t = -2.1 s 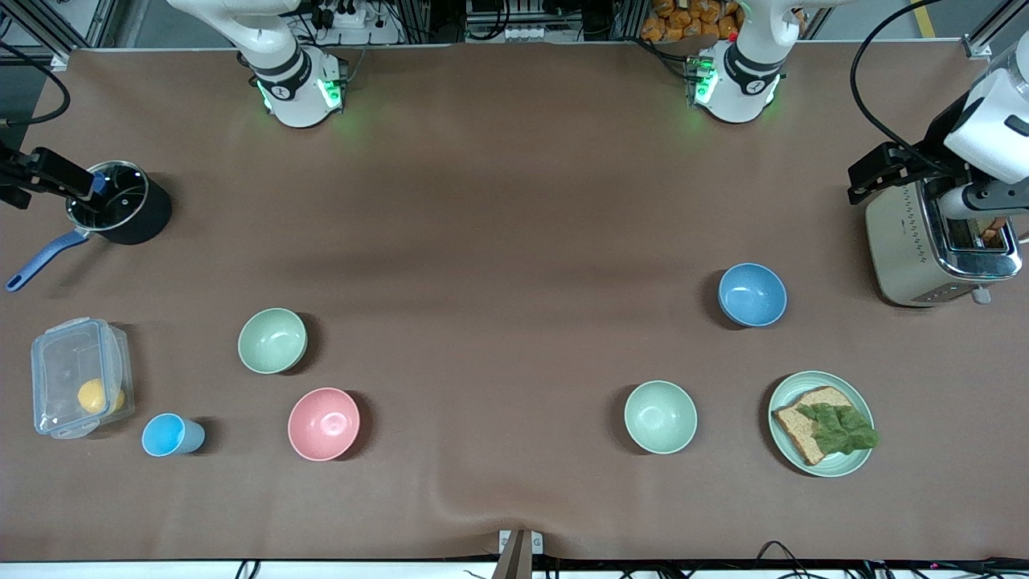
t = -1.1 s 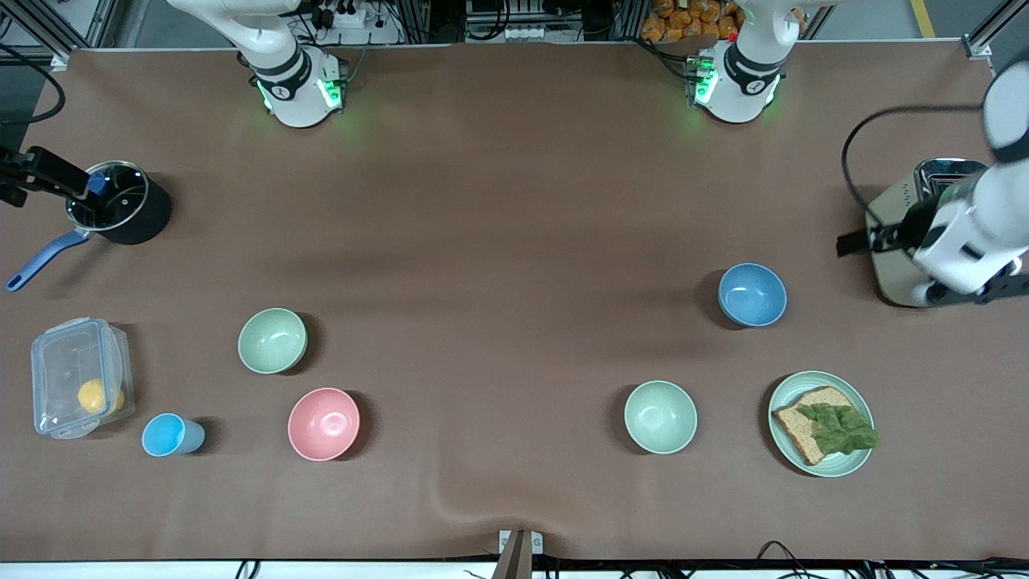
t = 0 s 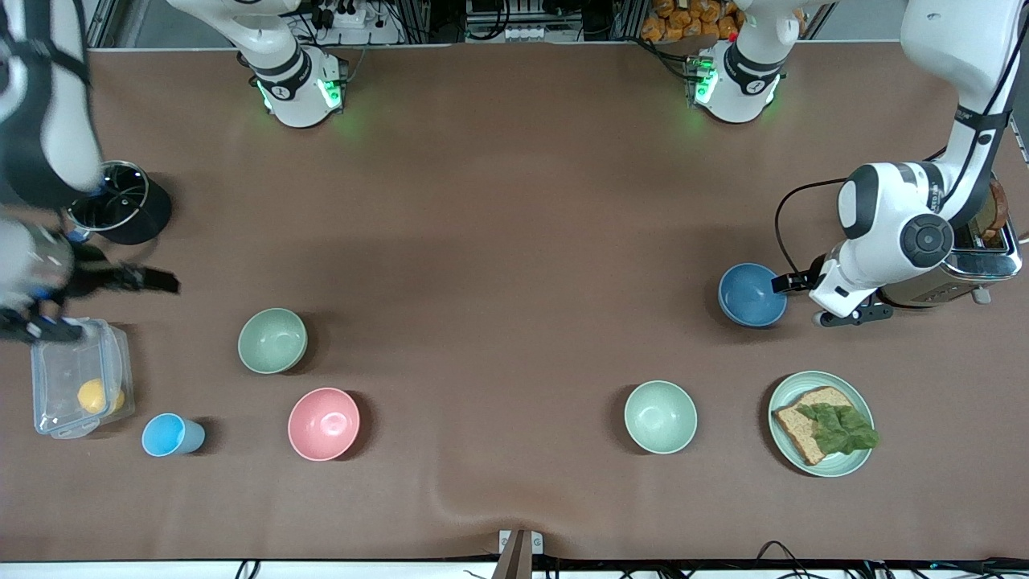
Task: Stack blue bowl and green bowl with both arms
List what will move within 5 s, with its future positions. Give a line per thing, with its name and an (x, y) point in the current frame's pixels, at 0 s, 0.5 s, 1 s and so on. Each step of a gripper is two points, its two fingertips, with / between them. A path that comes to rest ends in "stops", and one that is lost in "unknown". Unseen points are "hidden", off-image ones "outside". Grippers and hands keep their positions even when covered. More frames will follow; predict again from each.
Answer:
blue bowl: (752, 294) (752, 294) (756, 304) (763, 319) (765, 329) (758, 329) (737, 322) (718, 316) (700, 310) (696, 306) (682, 303)
green bowl: (272, 341) (272, 341) (274, 340) (278, 339) (276, 336) (270, 334) (308, 344) (398, 358) (489, 360) (538, 335) (543, 331)
robot's left gripper: (778, 290)/(819, 284) (775, 290)/(808, 285) (785, 291)/(789, 290) (797, 315)/(799, 315) (802, 328)/(805, 328) (792, 329)/(795, 329) (770, 320)/(773, 320) (750, 313)/(752, 312) (732, 305)/(735, 305) (731, 301)/(733, 300) (715, 296)/(717, 296)
robot's right gripper: (121, 286)/(175, 289) (186, 359)/(233, 352) (228, 358)/(270, 347) (238, 354)/(271, 342) (248, 353)/(250, 352) (235, 346)/(237, 346) (271, 349)/(273, 349) (372, 353)/(374, 353) (461, 345)/(462, 346) (514, 317)/(516, 318) (504, 304)/(522, 324)

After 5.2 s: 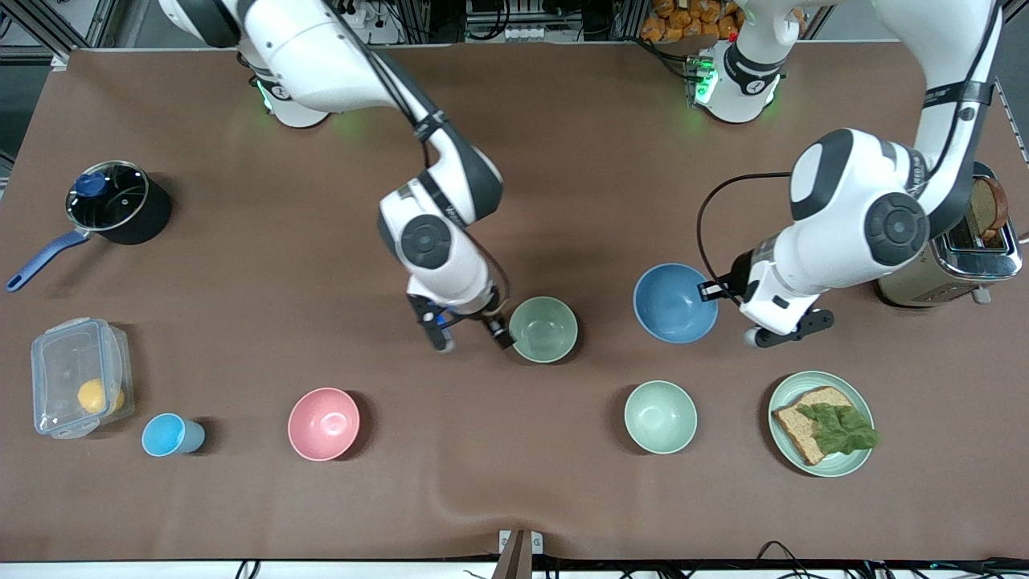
blue bowl: (675, 302) (643, 312) (600, 323) (561, 331) (548, 331) stops
robot's left gripper: (707, 296)/(709, 295) (682, 302)/(685, 301) (623, 319)/(625, 318) (585, 322)/(587, 320) (575, 320)/(577, 319) (569, 316)/(571, 315) (568, 315)/(570, 313) (565, 315)/(571, 311) (556, 333)/(590, 313) (630, 345)/(673, 320) (752, 333)/(802, 307)
robot's right gripper: (484, 301)/(506, 336) (458, 335)/(462, 378) (487, 328)/(491, 368) (491, 328)/(493, 368) (491, 327)/(492, 367) (495, 324)/(496, 365) (497, 322)/(498, 363) (499, 321)/(500, 361) (503, 318)/(504, 358) (490, 319)/(495, 359) (394, 330)/(419, 366)

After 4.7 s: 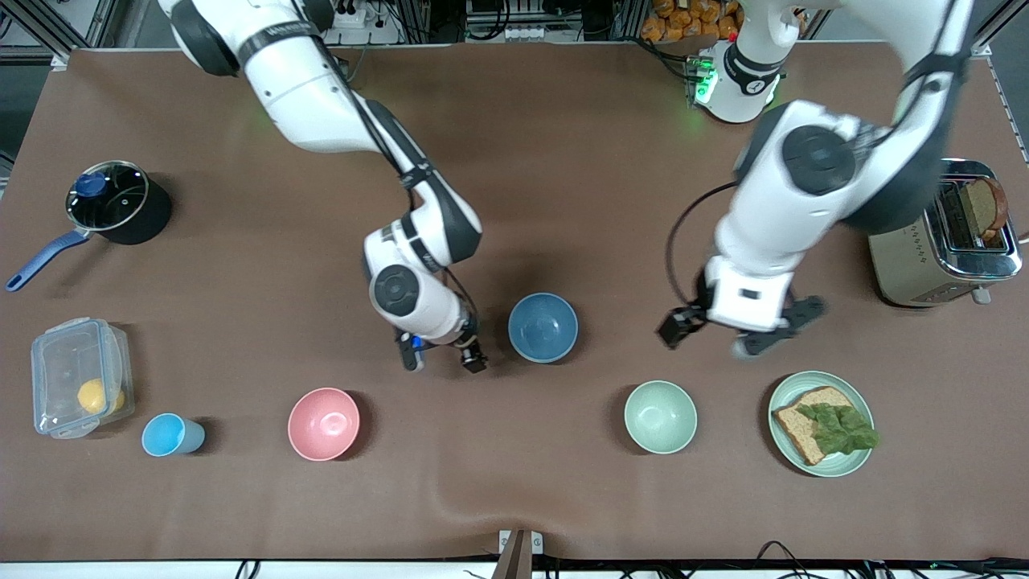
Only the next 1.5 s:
robot's left gripper: (671, 346)/(716, 319) (784, 323)/(839, 300) (873, 260)/(938, 248) (871, 227)/(938, 216)
robot's right gripper: (469, 319)/(481, 359) (332, 330)/(363, 361) (180, 269)/(229, 278) (86, 200)/(150, 199)

